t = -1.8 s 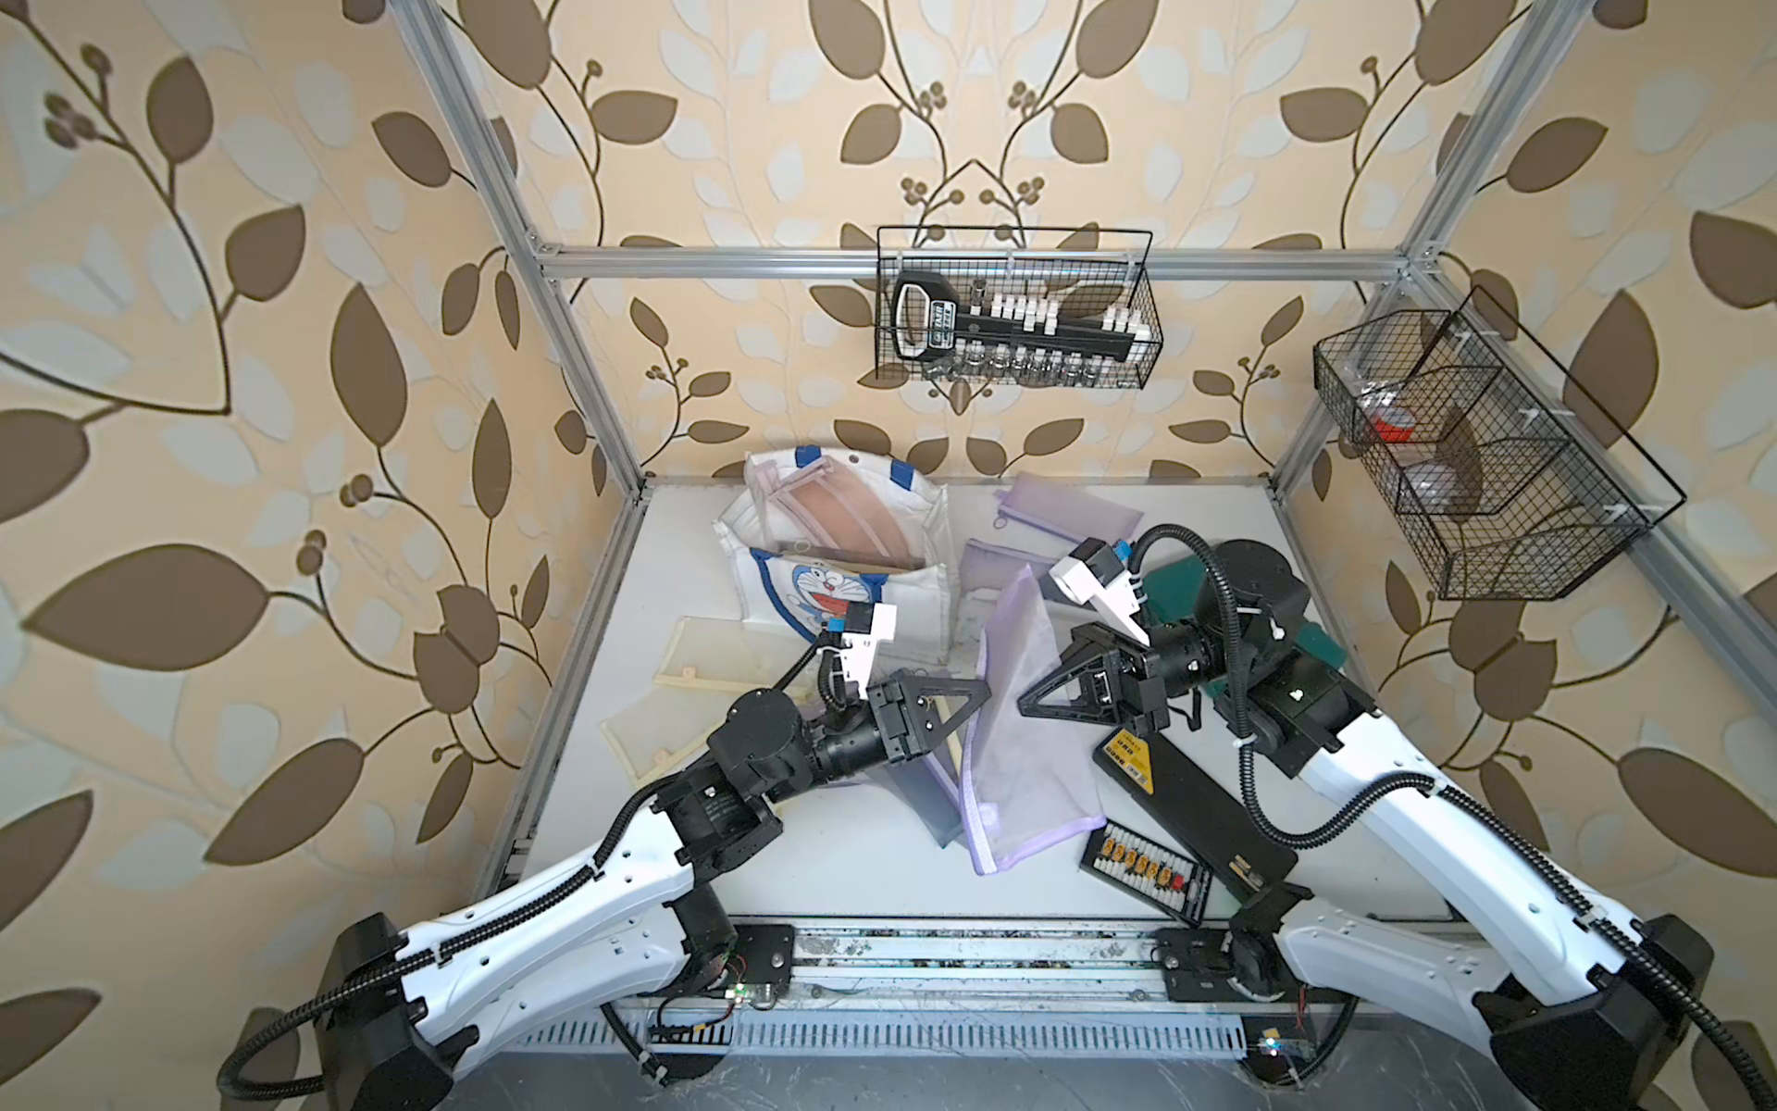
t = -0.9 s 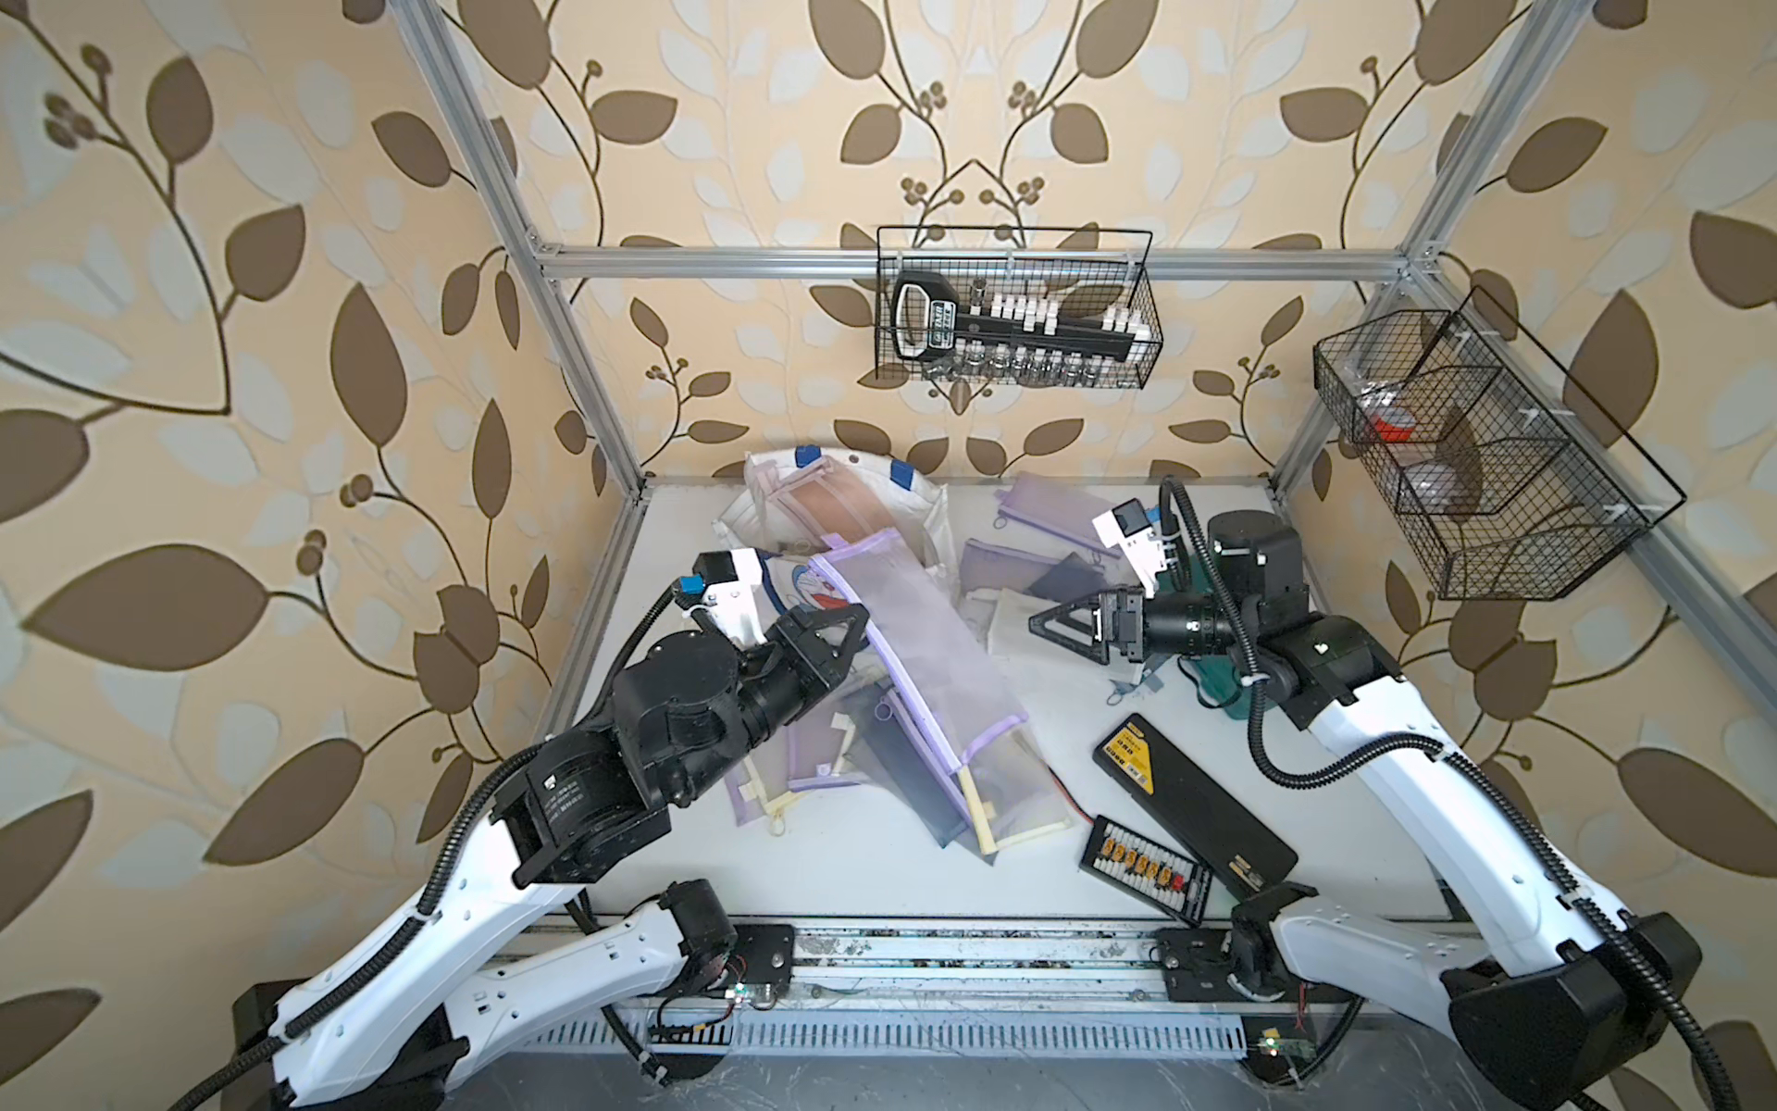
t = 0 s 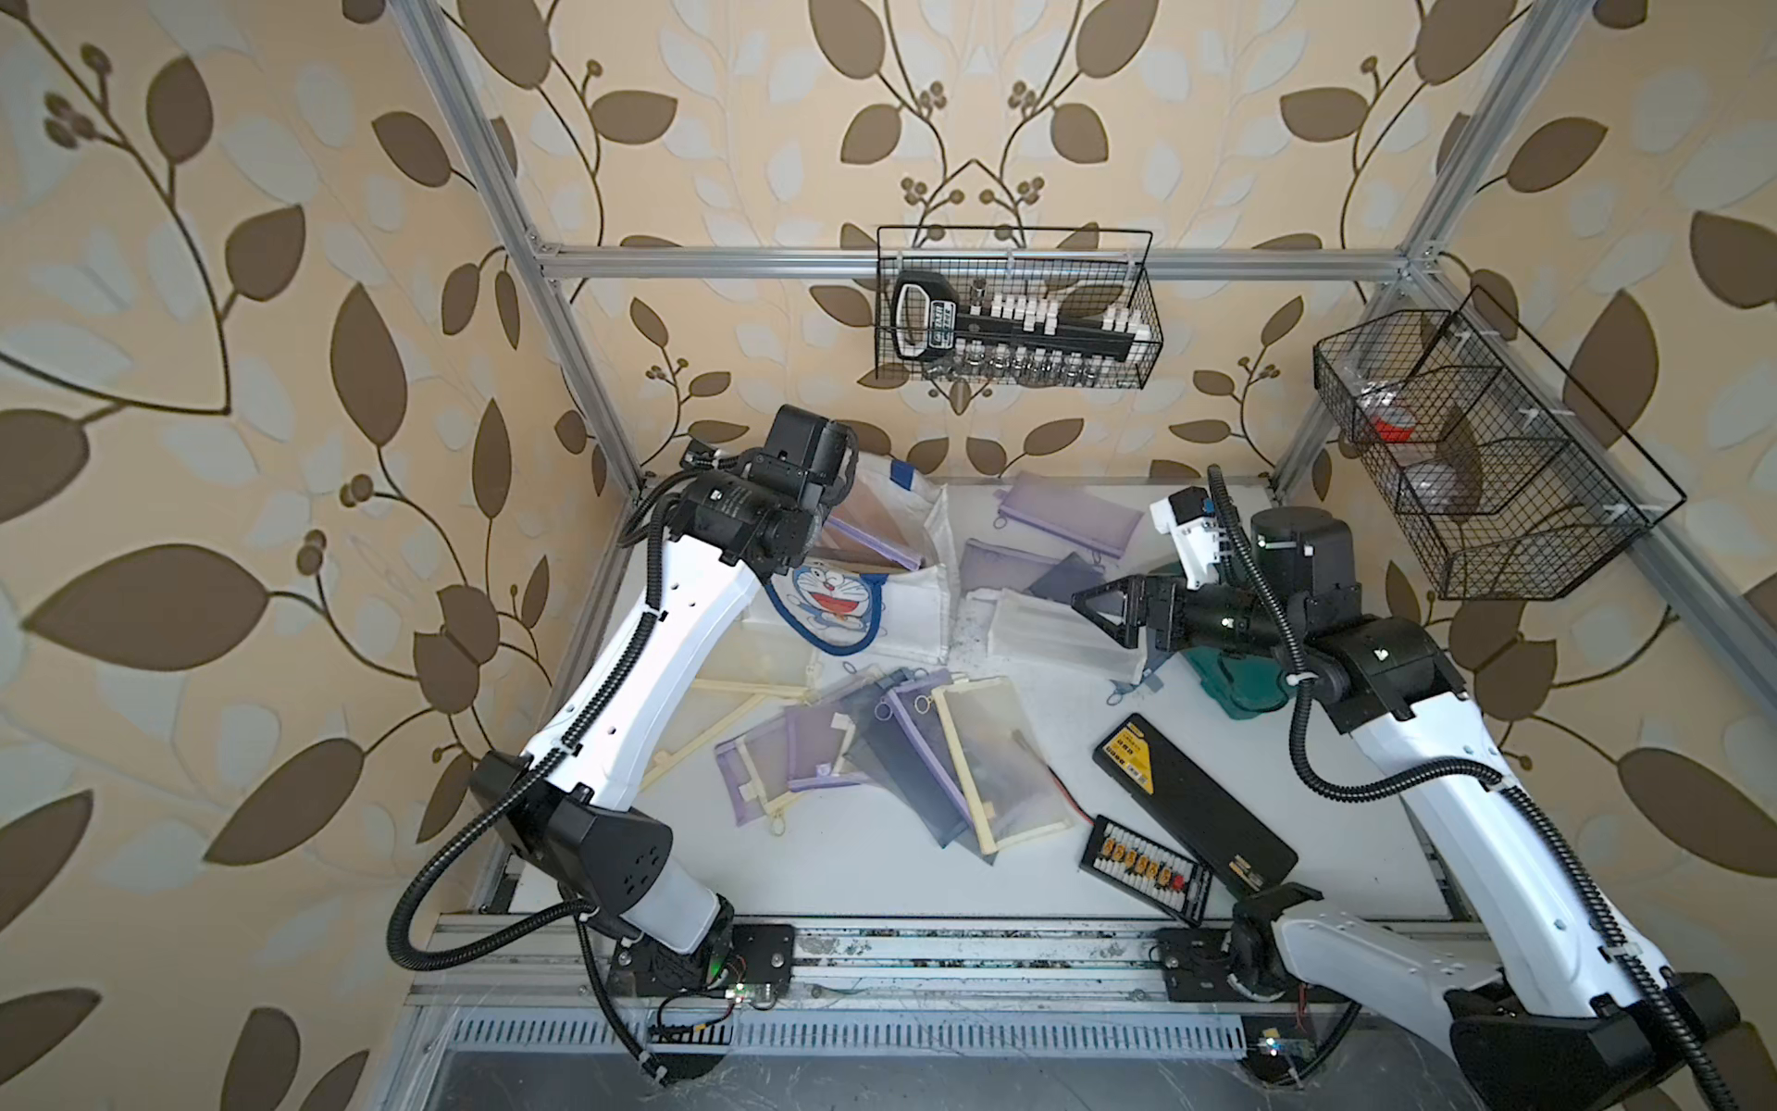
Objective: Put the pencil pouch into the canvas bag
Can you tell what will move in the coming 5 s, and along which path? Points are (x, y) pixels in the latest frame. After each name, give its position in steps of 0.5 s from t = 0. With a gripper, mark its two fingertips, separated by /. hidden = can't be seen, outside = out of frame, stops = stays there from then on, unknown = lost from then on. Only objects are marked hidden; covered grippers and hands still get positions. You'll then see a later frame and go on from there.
yellow-trimmed mesh pouch: (1000, 761) (1000, 761) (1000, 761) (1000, 761) (1000, 761) (1000, 761) (1006, 758) (1021, 748) (1020, 725) (970, 646) (900, 539)
robot's left gripper: (798, 502)/(799, 501) (818, 518)/(819, 517) (814, 537)/(824, 516) (816, 574)/(867, 525) (913, 765)/(964, 758) (952, 760)/(986, 753) (953, 771)/(985, 762) (990, 763)/(997, 760) (989, 740)/(990, 740) (947, 652)/(948, 652) (870, 503)/(871, 502)
robot's right gripper: (1075, 600)/(1123, 597) (1078, 602)/(1127, 597) (1081, 602)/(1131, 597) (1071, 651)/(1118, 655) (1046, 708)/(1084, 726) (1026, 732)/(1058, 750) (1013, 751)/(1037, 761) (1014, 758)/(1030, 764) (1014, 724)/(1044, 728) (1041, 634)/(1083, 639) (1051, 634)/(1096, 639)

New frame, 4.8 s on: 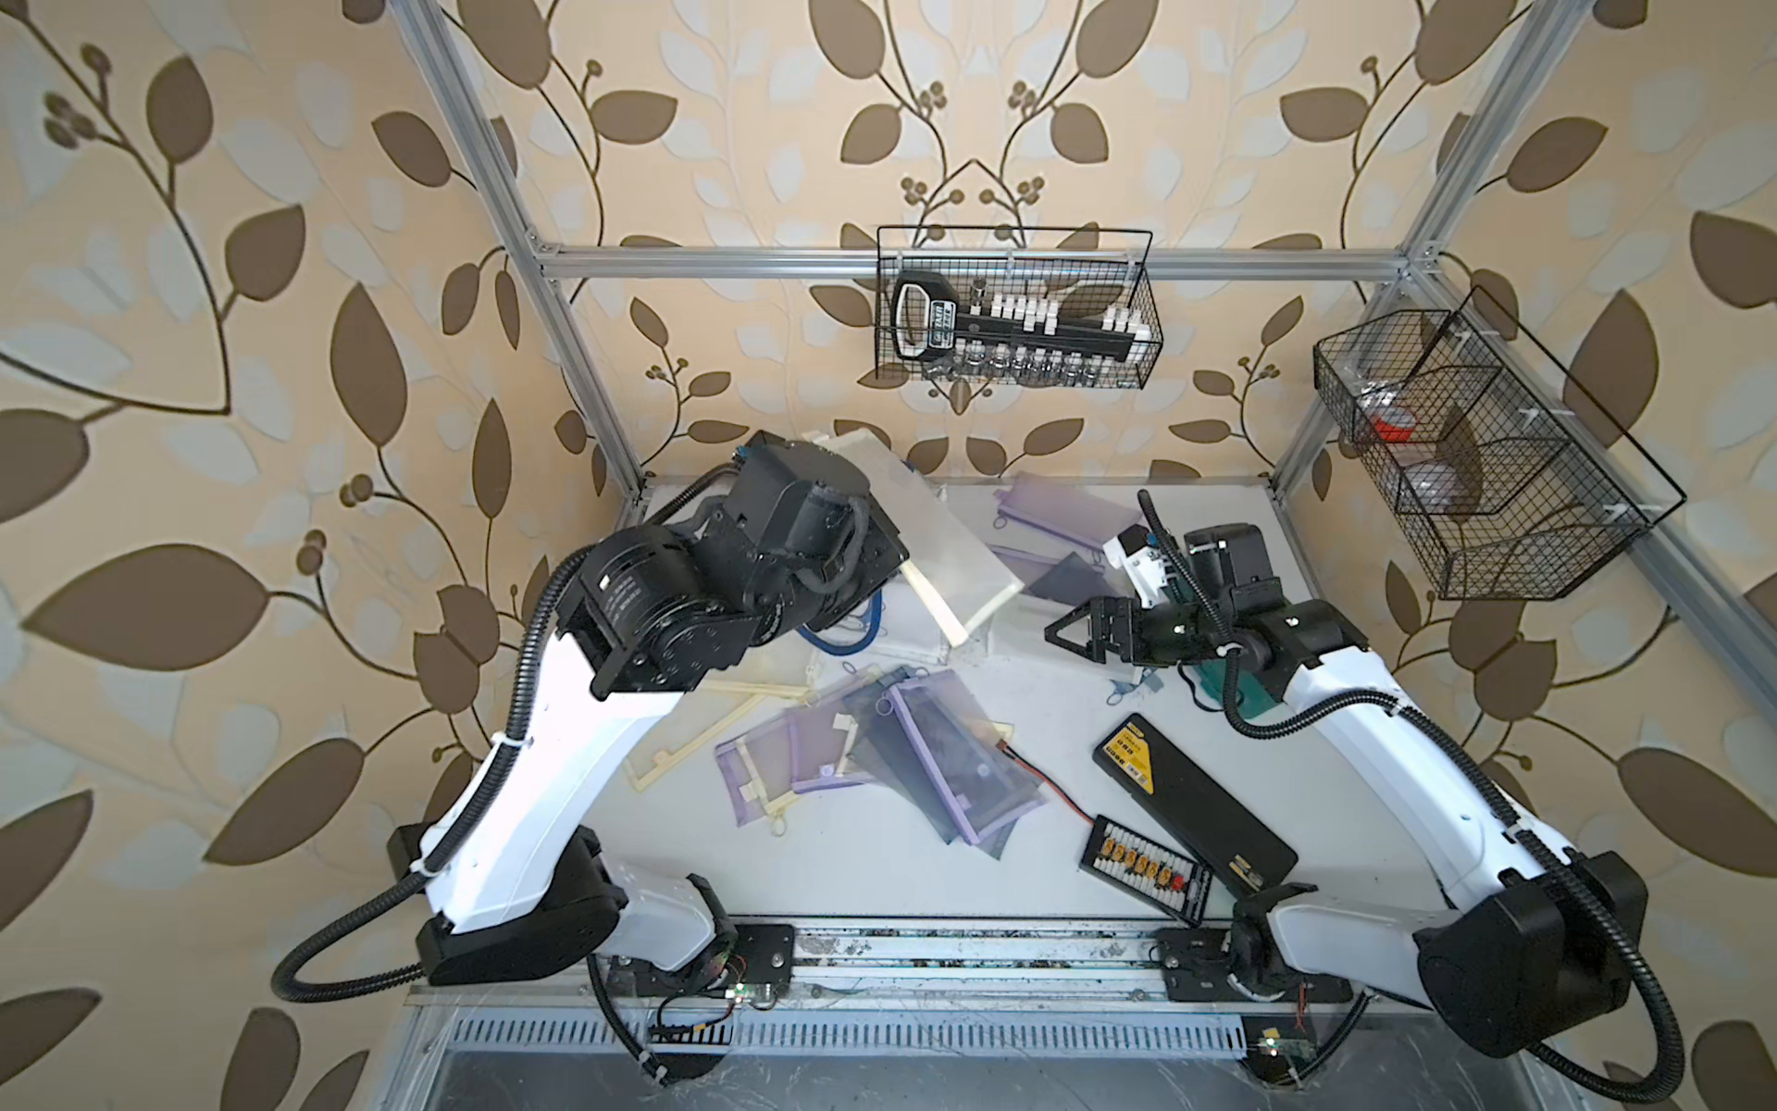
yellow-trimmed mesh pouch: (911, 542) (879, 534) (853, 538) (847, 553) stops
lavender mesh pouch: (963, 755) (963, 755) (963, 755) (963, 755) (963, 755) (963, 755) (963, 755) (963, 756) (963, 757) (963, 757) (947, 716)
robot's left gripper: (890, 541)/(891, 540) (841, 513)/(842, 512) (825, 544)/(825, 543) (840, 559)/(848, 546) (828, 570)/(877, 525) (870, 769)/(921, 747) (915, 751)/(953, 735) (911, 768)/(940, 753) (941, 751)/(944, 750) (953, 743)/(955, 743) (935, 718)/(938, 717)
robot's right gripper: (1047, 634)/(1092, 640) (1056, 629)/(1102, 633) (1058, 629)/(1106, 633) (1060, 631)/(1110, 633) (1057, 633)/(1106, 635) (994, 704)/(1036, 702) (983, 720)/(1018, 720) (976, 731)/(1001, 730) (974, 742)/(986, 741) (974, 723)/(1010, 719) (1003, 643)/(1052, 637)

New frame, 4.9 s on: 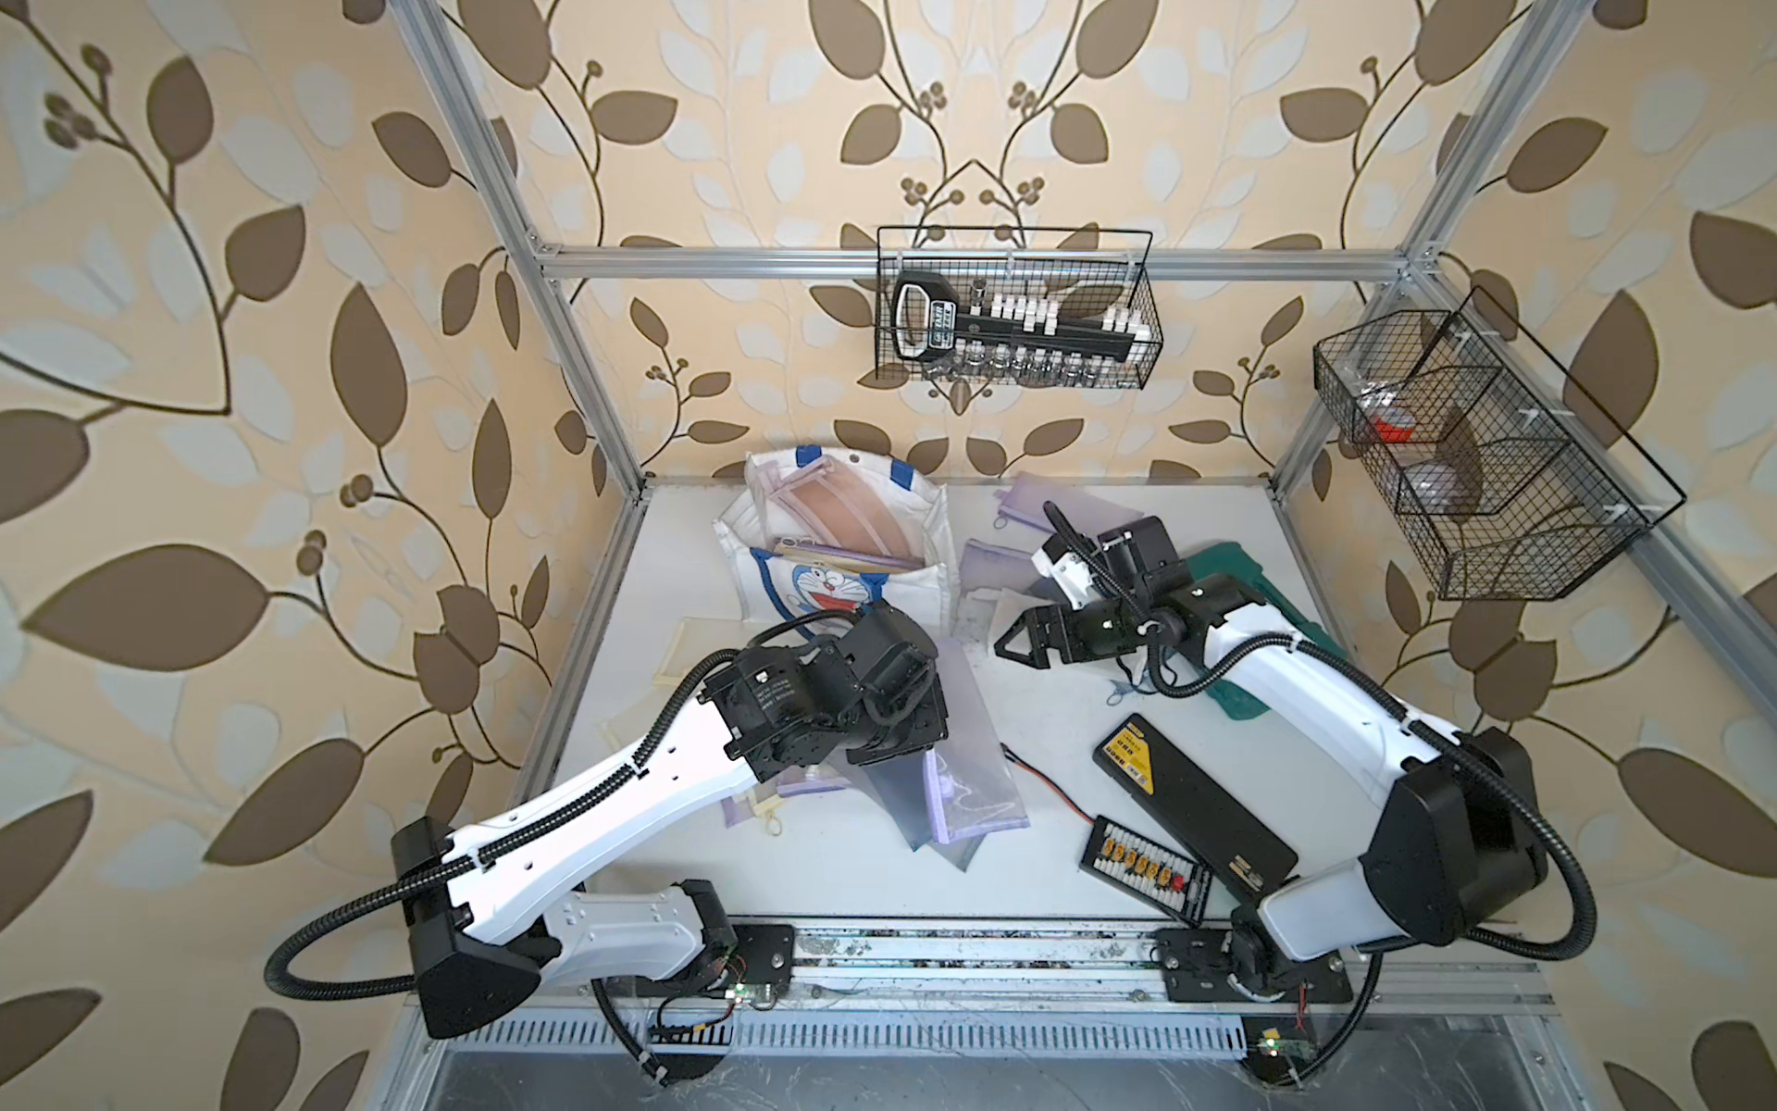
lavender mesh pouch: (955, 736) (914, 636) (874, 541) (860, 531) (850, 541) (841, 555) stops
robot's left gripper: (937, 723)/(939, 722) (933, 633)/(935, 632) (840, 528)/(841, 526) (827, 529)/(828, 527) (819, 535)/(819, 533) (824, 554)/(844, 522) (816, 542)/(871, 489) (816, 691)/(886, 662) (813, 795)/(880, 759) (834, 805)/(894, 768) (845, 815)/(891, 788)
robot's right gripper: (997, 649)/(1044, 643) (1021, 623)/(1074, 620) (1030, 606)/(1084, 604) (1033, 606)/(1087, 604) (1032, 603)/(1084, 601) (1032, 603)/(1084, 601) (1028, 611)/(1080, 609) (1006, 665)/(1052, 660) (983, 697)/(1020, 689) (978, 714)/(1012, 706) (965, 736)/(1000, 732)

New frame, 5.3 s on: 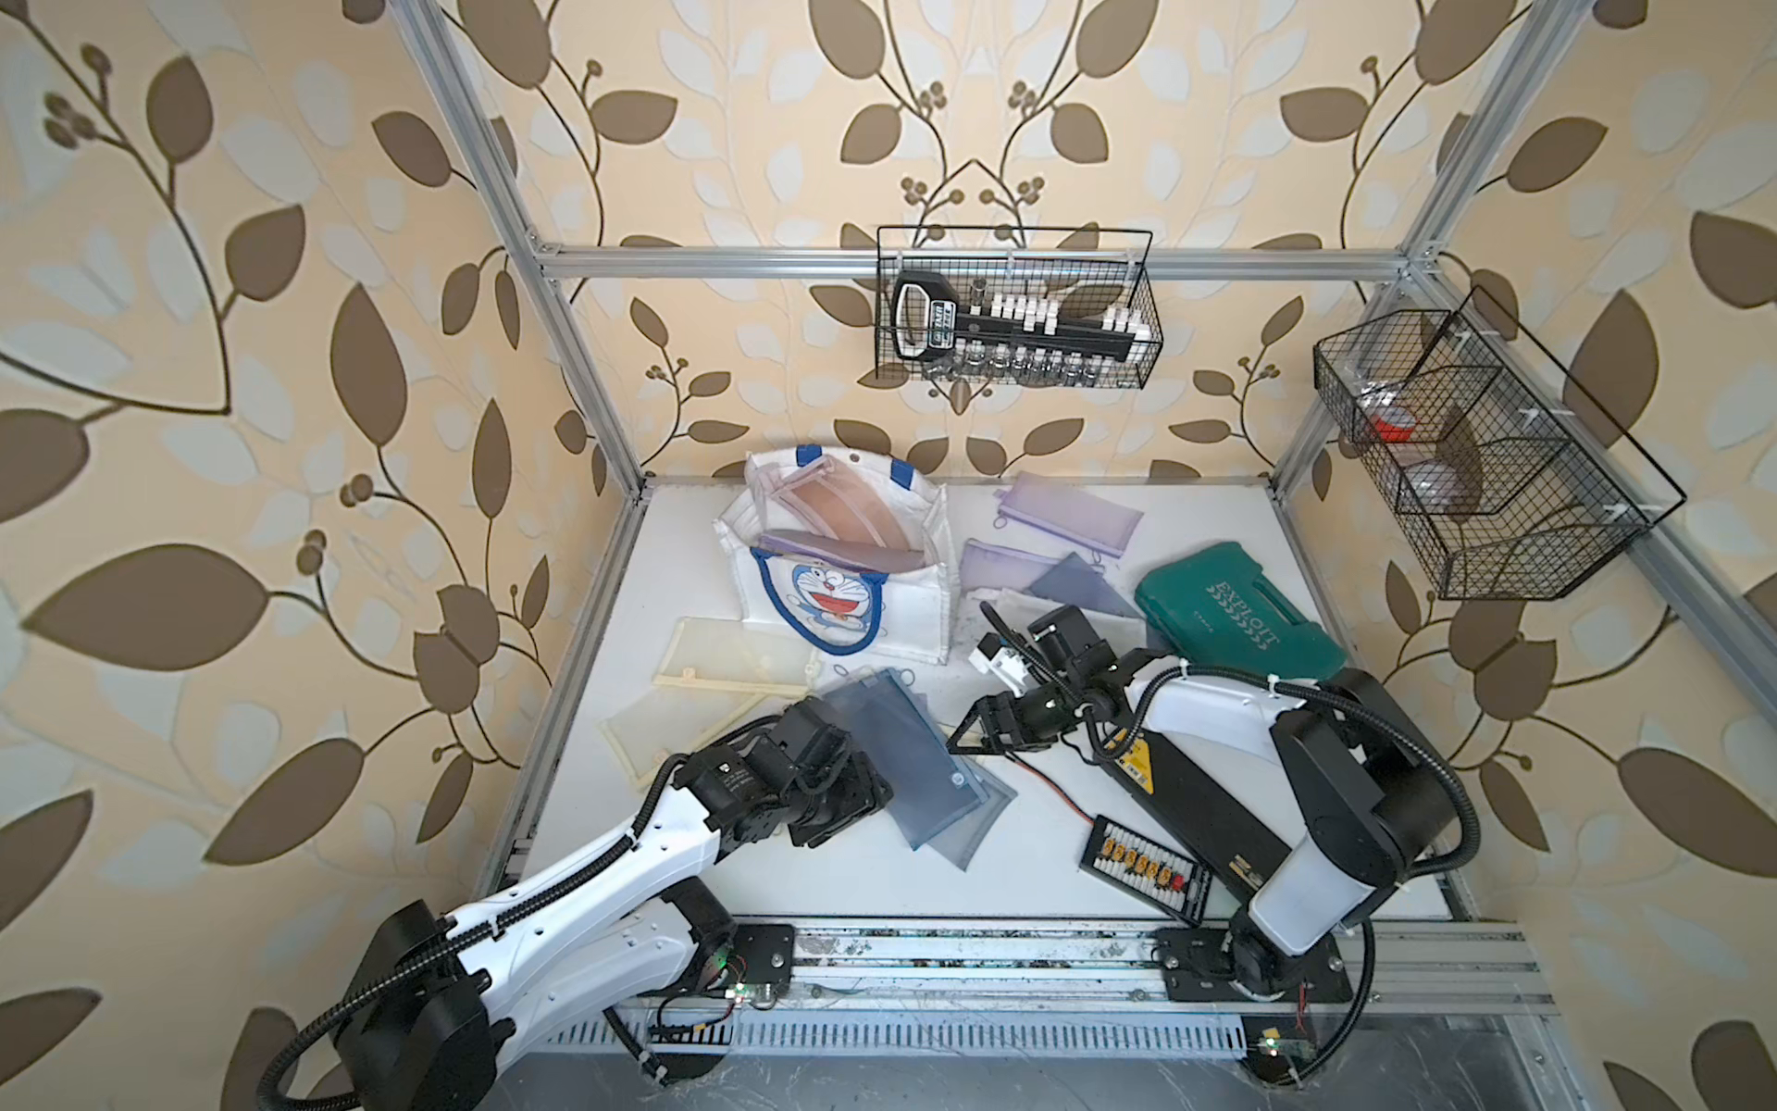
blue mesh pouch: (900, 755) (897, 755) (900, 750) (897, 743) (888, 742) (886, 719) (900, 639) (868, 564) (855, 531) (848, 541) (842, 549)
robot's left gripper: (853, 814)/(890, 792) (873, 786)/(893, 773) (890, 772)/(905, 764) (901, 762)/(902, 762) (882, 751)/(883, 750) (873, 737)/(874, 736) (894, 648)/(895, 647) (855, 538)/(856, 537) (845, 509)/(846, 508) (858, 537)/(859, 536) (852, 552)/(886, 518)
robot's right gripper: (950, 748)/(982, 746) (929, 753)/(949, 751) (933, 760)/(943, 759) (928, 760)/(953, 754) (943, 705)/(982, 692) (972, 676)/(1013, 665) (997, 646)/(1039, 637) (1028, 621)/(1071, 617) stops

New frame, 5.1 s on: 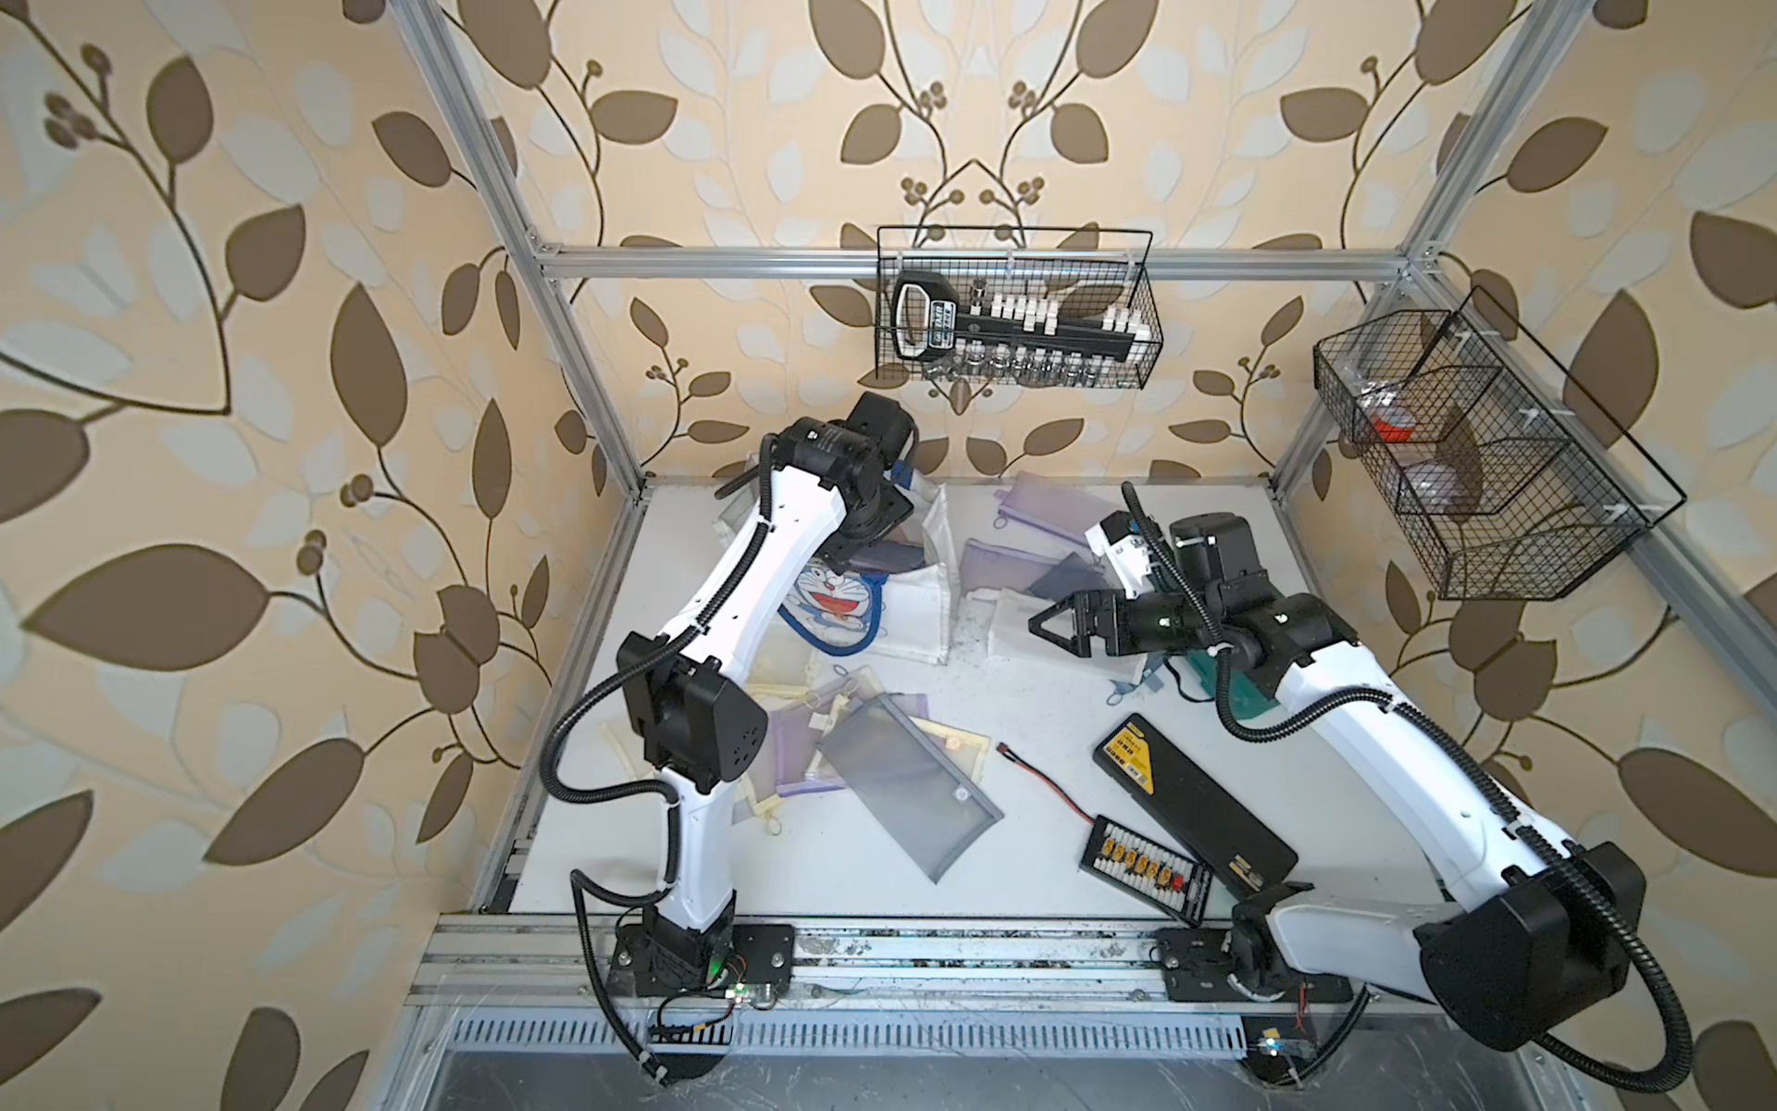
gray mesh pouch: (911, 786) (911, 786) (911, 786) (911, 786) (908, 786) (892, 786) (870, 752) (871, 621) (859, 528) stops
robot's left gripper: (843, 558)/(886, 521) (807, 683)/(873, 659) (825, 821)/(882, 785) (858, 823)/(891, 802) (877, 807)/(890, 797) (890, 802)/(891, 801) (857, 779)/(858, 778) (854, 626)/(855, 625) (848, 492)/(849, 491) (856, 513)/(857, 512) (861, 537)/(865, 533)
robot's right gripper: (1031, 625)/(1076, 623) (1011, 689)/(1055, 685) (961, 749)/(995, 743) (943, 767)/(970, 762) (936, 783)/(955, 780) (938, 782)/(953, 779) (939, 733)/(965, 727) (973, 706)/(1011, 693) (989, 693)/(1034, 677) stops

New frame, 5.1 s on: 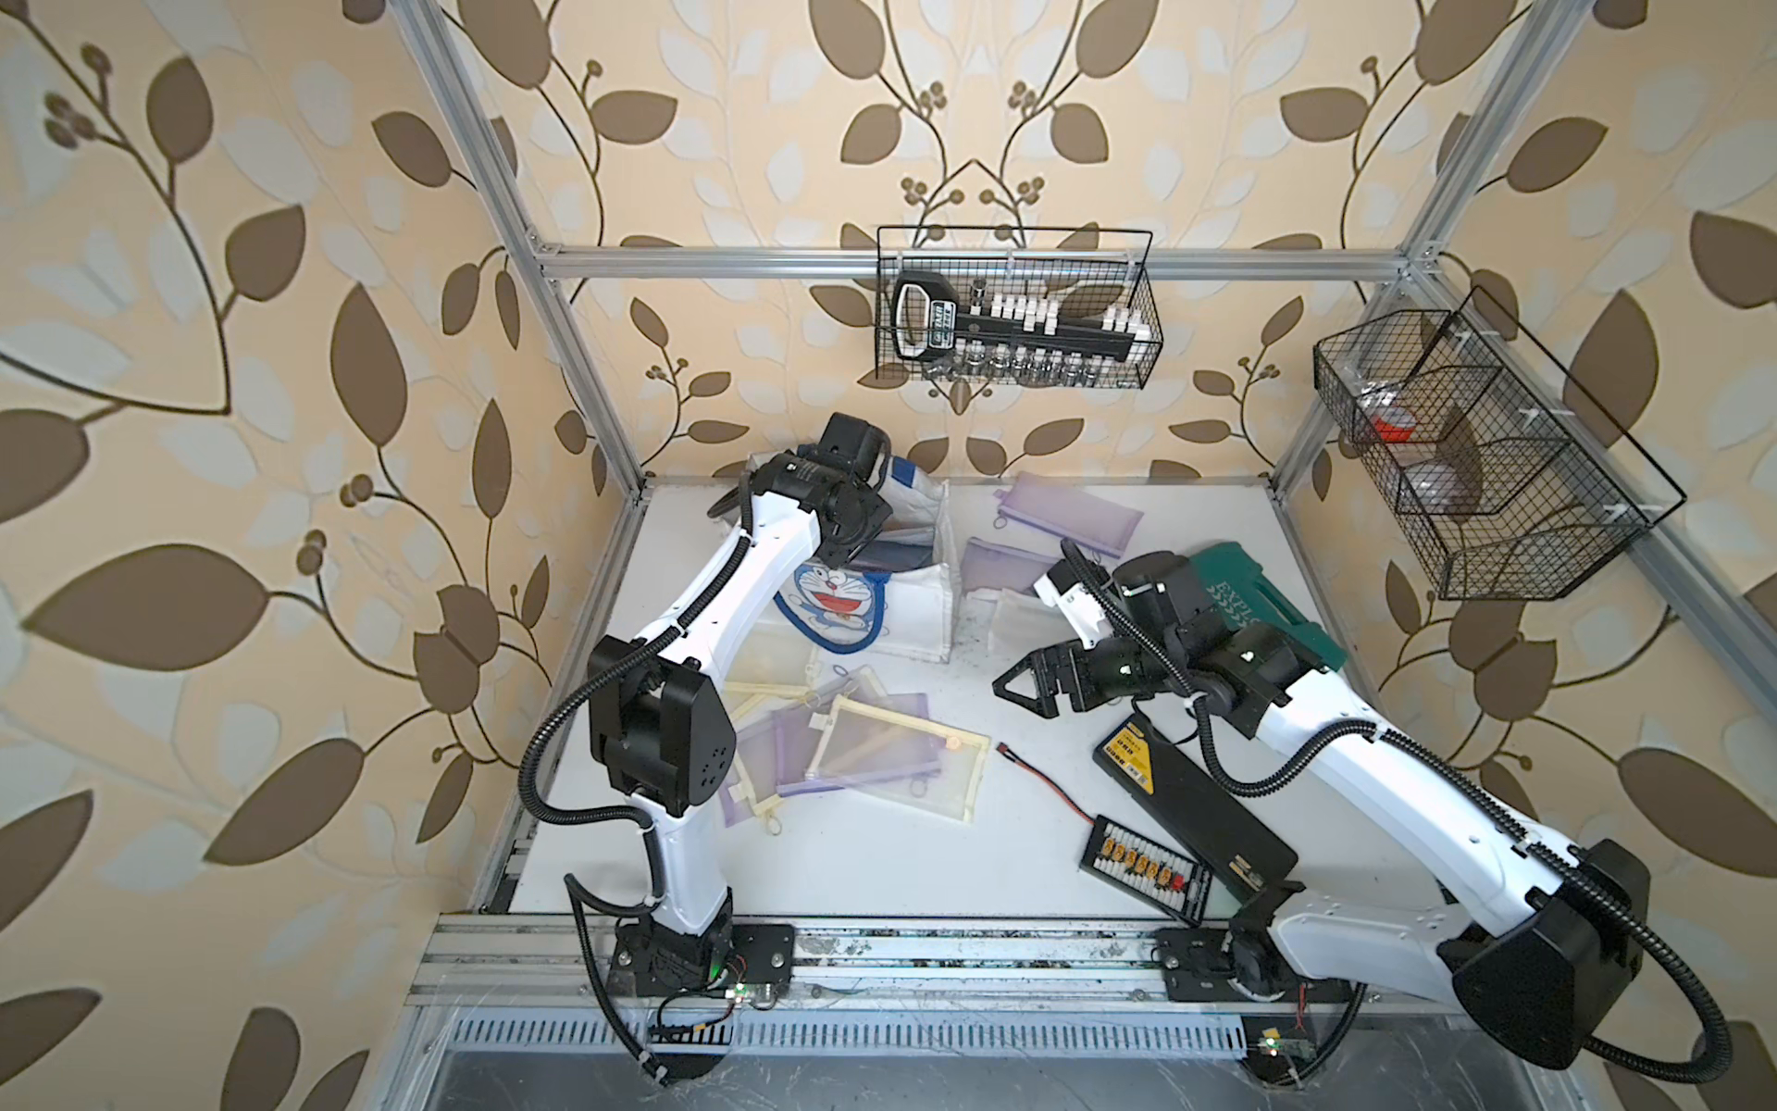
yellow-trimmed mesh pouch: (897, 755) (897, 755) (897, 755) (897, 755) (897, 762) (898, 764) (899, 764) (891, 744) (872, 703) (879, 545) (865, 513)
robot's left gripper: (854, 537)/(862, 529) (840, 539)/(867, 517) (856, 713)/(917, 687) (849, 816)/(895, 785) (861, 824)/(901, 790) (876, 808)/(904, 784) (896, 797)/(913, 786) (909, 775)/(917, 771) (880, 712)/(881, 711) (881, 528)/(883, 527) (855, 477)/(856, 476)
robot's right gripper: (996, 687)/(1044, 671) (995, 689)/(1042, 671) (961, 708)/(1005, 698) (944, 730)/(984, 726) (931, 740)/(957, 735) (956, 780)/(967, 778) (964, 791)/(967, 790) (964, 784)/(966, 784) (969, 746)/(1003, 718) (998, 659)/(1043, 635) (1008, 654)/(1056, 634)

